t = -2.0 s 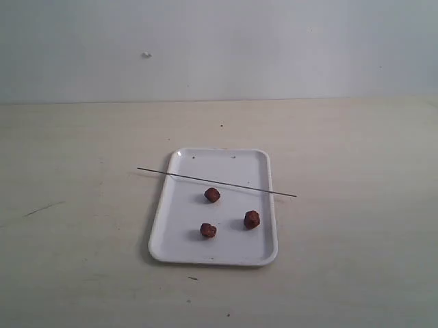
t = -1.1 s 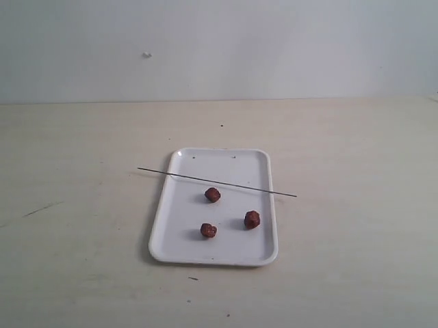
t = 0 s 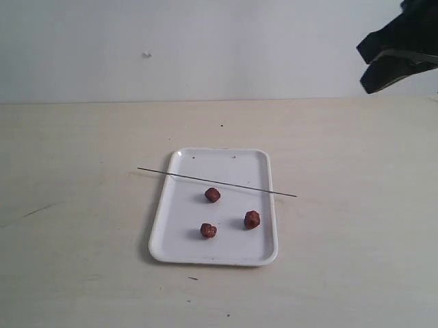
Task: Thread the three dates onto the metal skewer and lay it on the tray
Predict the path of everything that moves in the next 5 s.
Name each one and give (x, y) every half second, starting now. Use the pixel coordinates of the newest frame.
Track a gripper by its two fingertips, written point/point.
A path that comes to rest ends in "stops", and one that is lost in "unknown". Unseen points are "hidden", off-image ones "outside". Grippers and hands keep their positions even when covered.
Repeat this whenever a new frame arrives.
thin metal skewer: (217, 182) (217, 182) (217, 182) (217, 182) (217, 182) (217, 182) (217, 182) (221, 168) (276, 121) (361, 126) (368, 146)
robot's left gripper: outside outside outside outside outside outside outside outside outside outside (74, 99)/(75, 99)
robot's right gripper: (365, 89)/(367, 88) (272, 164)/(274, 157) (262, 186)/(265, 169) (252, 196)/(255, 178) (253, 198)/(255, 180) (252, 198)/(255, 180) (252, 200)/(255, 183) (254, 193)/(254, 192) (285, 132)/(286, 132) outside outside

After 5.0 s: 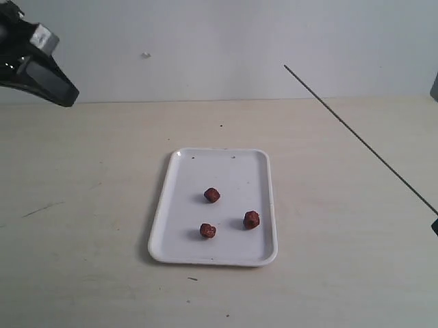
thin metal skewer: (368, 146) (367, 146) (368, 144) (368, 144) (368, 144) (368, 144) (368, 144) (368, 144) (369, 143) (371, 143) (372, 169)
robot's left gripper: (74, 99)/(75, 99) (144, 149)/(144, 149) (220, 167)/(222, 169) (204, 181)/(226, 199) (204, 183)/(227, 202) (202, 191)/(224, 209) (205, 193)/(219, 205) (205, 194)/(219, 205) (207, 196)/(216, 203) (199, 186)/(204, 194) (196, 171)/(200, 180)

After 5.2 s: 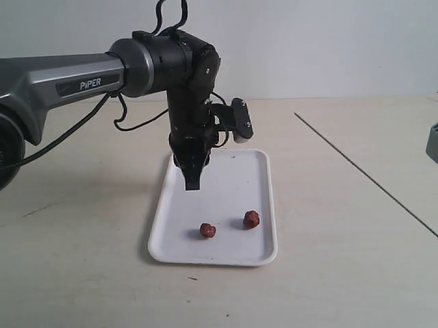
thin metal skewer: (373, 180) (358, 228) (344, 235) (341, 227) (339, 228) (336, 227) (322, 216) (305, 198) (300, 192) (299, 189) (302, 181)
dark red date: hidden hidden (235, 160) (235, 160) (235, 160) (233, 160) (232, 159) (243, 160) (249, 161) (253, 158) (264, 154)
robot's left gripper: (193, 168)/(193, 178) (225, 156)/(219, 165) (240, 159)/(232, 169) (240, 159)/(232, 169) (239, 159)/(231, 169) (239, 159)/(231, 169) (239, 158)/(231, 167) (248, 160)/(240, 169) (258, 153)/(243, 176) (265, 144)/(251, 172) (270, 140)/(259, 168)
robot's right gripper: outside (436, 308)/(437, 307) (398, 289)/(399, 288) (383, 269)/(384, 268) (389, 272)/(390, 271) (379, 268)/(380, 266) (345, 240)/(346, 239) (319, 218)/(320, 217) (313, 211)/(314, 210) (311, 209)/(312, 208) (312, 203)/(313, 202)

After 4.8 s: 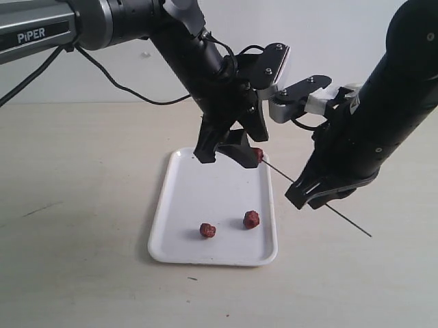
thin metal skewer: (299, 186) (306, 175) (317, 182) (372, 176) (393, 165) (399, 159) stops
dark red date: (256, 156) (273, 152) (287, 164) (352, 165) (403, 178) (418, 180) (421, 181) stops
robot's left gripper: (267, 141)/(255, 169) (270, 140)/(261, 168) (226, 98)/(227, 125) (144, 66)/(165, 82) (205, 136)/(237, 144) (238, 204)/(275, 215) (230, 227)/(270, 235) (232, 218)/(272, 224) (229, 215)/(267, 223) stops
robot's right gripper: (309, 205)/(310, 204) (321, 198)/(322, 197) (336, 207)/(337, 207) (409, 219)/(410, 218) outside outside outside outside outside outside outside

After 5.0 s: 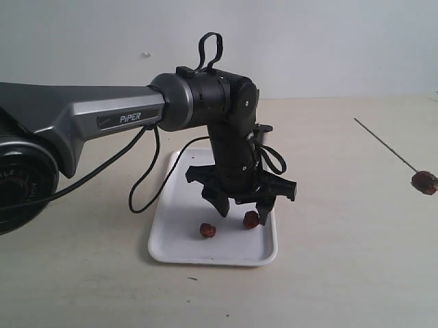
thin metal skewer: (402, 159) (401, 159) (400, 159) (400, 159) (400, 158) (400, 157) (392, 172) (378, 199) (357, 254) (343, 249) (344, 231)
dark red date: (424, 182) (424, 182) (424, 182) (424, 182) (423, 182) (422, 180) (410, 190) (385, 208) (351, 251) (315, 228) (301, 195)
dark red date: (252, 219) (252, 219) (251, 219) (247, 219) (243, 219) hidden (253, 189) (246, 179) (233, 155) (235, 154) (238, 152)
robot's left gripper: (228, 213)/(266, 220) (228, 213)/(266, 221) (229, 221)/(267, 228) (233, 224)/(258, 229) (236, 225)/(254, 229) (237, 224)/(253, 231) (246, 197)/(252, 211) (251, 185)/(243, 200) (238, 152)/(224, 165) (241, 151)/(226, 163) (244, 149)/(229, 162)
robot's right gripper: outside outside outside outside outside outside outside outside (436, 320)/(437, 319) (383, 299)/(385, 298) (362, 265)/(363, 264)

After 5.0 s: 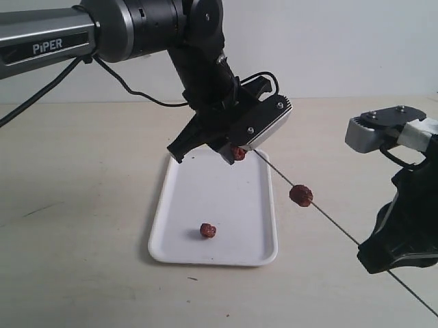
thin metal skewer: (344, 231) (342, 236) (342, 235) (341, 232) (339, 229) (331, 219) (319, 204) (314, 195) (315, 192) (315, 190) (340, 191)
dark red date: (301, 195) (306, 209) (308, 210) (306, 205) (300, 199) (291, 188) (281, 174) (277, 165) (279, 162) (279, 159) (312, 165)
dark red date: (238, 152) (240, 151) (240, 151) (240, 151) (243, 150) (247, 149) (252, 148) (259, 147) (264, 145) (265, 145) (297, 151)
robot's left gripper: (244, 149)/(229, 162) (245, 148)/(231, 160) (246, 147)/(231, 160) (246, 147)/(231, 159) (248, 147)/(234, 160) (256, 148)/(242, 161) (260, 146)/(245, 160) (267, 145)/(253, 159) (279, 140)/(260, 164) (288, 133)/(267, 166) (251, 80)/(257, 114)
robot's right gripper: (362, 265)/(363, 264) (375, 278)/(376, 277) (375, 276)/(376, 275) (370, 271)/(371, 270) (360, 273)/(361, 272) (349, 253)/(350, 252) (329, 229)/(330, 228) (325, 218)/(326, 218) (324, 216)/(325, 215) (324, 215)/(325, 214) (352, 217)/(353, 217)

